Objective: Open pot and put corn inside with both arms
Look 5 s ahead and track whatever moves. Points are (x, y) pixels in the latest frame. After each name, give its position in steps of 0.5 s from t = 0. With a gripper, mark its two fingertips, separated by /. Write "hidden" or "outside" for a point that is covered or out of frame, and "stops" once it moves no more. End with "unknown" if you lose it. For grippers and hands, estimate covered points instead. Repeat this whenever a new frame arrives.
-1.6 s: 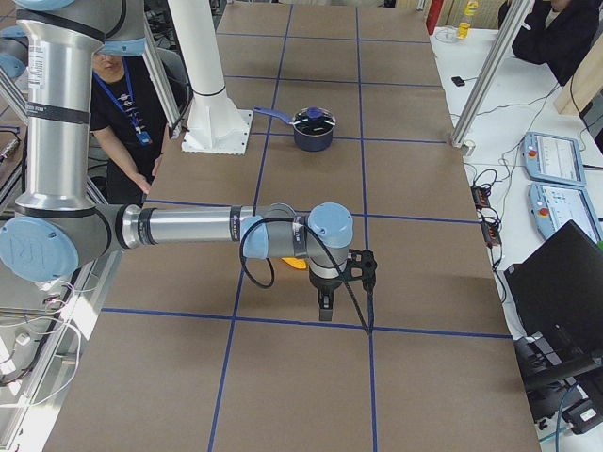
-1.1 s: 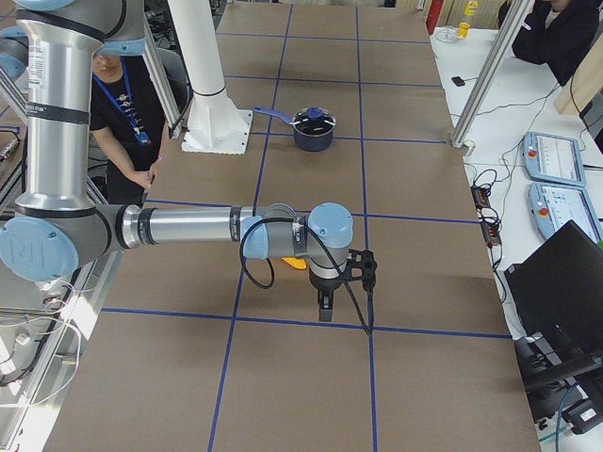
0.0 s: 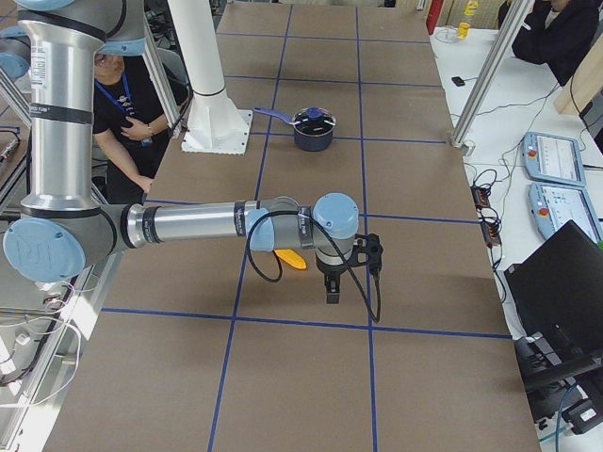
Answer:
robot's left gripper: outside outside outside/(342, 3) (344, 21)/(340, 27) (334, 50)/(333, 60) (325, 76)/(325, 88) (323, 94)/(321, 108) (315, 102)/(309, 115) (313, 107)/(306, 119) (314, 110)/(307, 122) (314, 113)/(308, 123)
robot's right gripper: (330, 264)/(331, 296) (333, 259)/(339, 291) (346, 237)/(353, 268) (348, 229)/(352, 259) (346, 228)/(345, 255) (343, 225)/(343, 252) stops

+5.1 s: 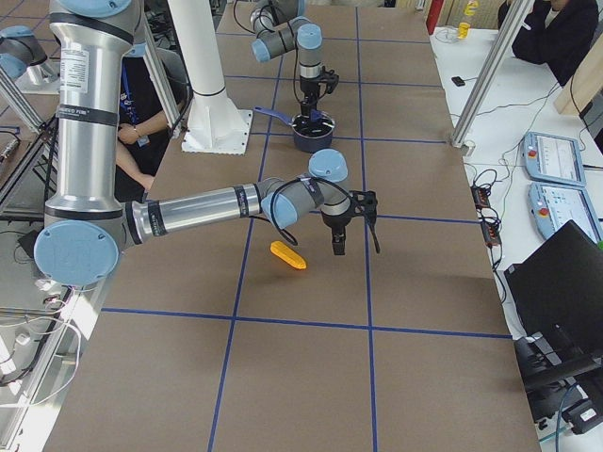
glass lid with blue knob: (314, 120) (314, 120) (314, 118) (317, 107) (320, 96) (325, 86) (330, 75) (334, 65) stops
robot's left gripper: (314, 113)/(309, 122) (315, 112)/(310, 121) (315, 112)/(310, 121) (315, 108)/(309, 116) (321, 87)/(316, 94) (332, 62)/(326, 69) (337, 47)/(329, 53) (337, 57)/(329, 61) (338, 59)/(330, 64) (340, 57)/(333, 61) (342, 56)/(333, 61)
robot's right gripper: (341, 226)/(341, 252) (341, 226)/(341, 252) (341, 226)/(341, 252) (341, 226)/(341, 252) (340, 225)/(341, 251) (339, 217)/(338, 243) (334, 207)/(332, 231) stops

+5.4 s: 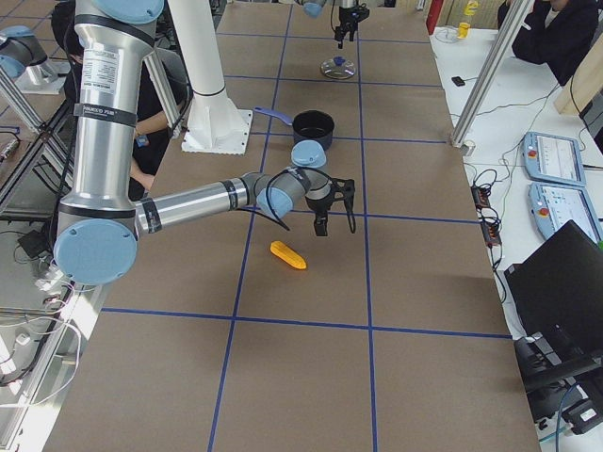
yellow corn cob: (288, 255) (288, 255) (288, 255) (288, 256) (288, 257) (290, 255) (292, 254) (293, 254) (300, 235) (315, 195) (328, 157)
robot's left gripper: (349, 43)/(339, 50) (359, 15)/(350, 21) outside/(353, 5) outside/(353, 4) outside/(352, 4) outside/(351, 4) outside/(351, 5) outside/(351, 5) outside/(351, 5) outside outside
robot's right gripper: (326, 211)/(324, 234) (310, 232)/(304, 256) (298, 236)/(291, 257) (294, 235)/(287, 254) (292, 238)/(285, 256) (292, 234)/(286, 253) (290, 240)/(283, 259) (291, 245)/(284, 263) (292, 244)/(288, 252) (305, 214)/(302, 222) (324, 150)/(322, 157)

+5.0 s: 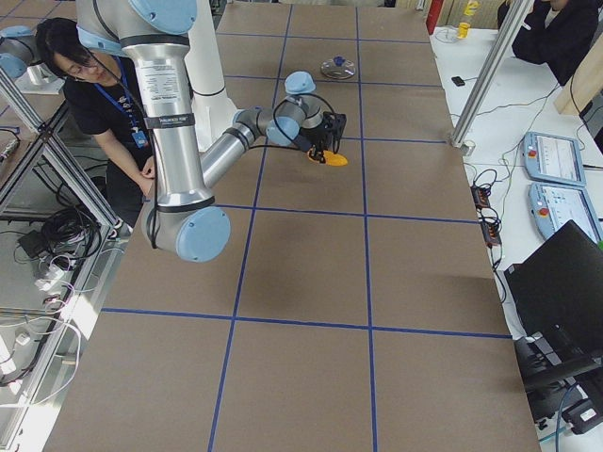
yellow corn cob: (329, 157) (322, 150) (316, 142) (310, 135) stops
robot's right gripper: (324, 155)/(322, 163) (312, 115)/(310, 122) (309, 118)/(307, 124) (308, 116)/(306, 125) (325, 105)/(320, 121) (366, 130)/(366, 149) (374, 180)/(378, 203) (343, 246)/(349, 273) (307, 284)/(309, 316) (303, 289)/(304, 321) (304, 287)/(305, 320)

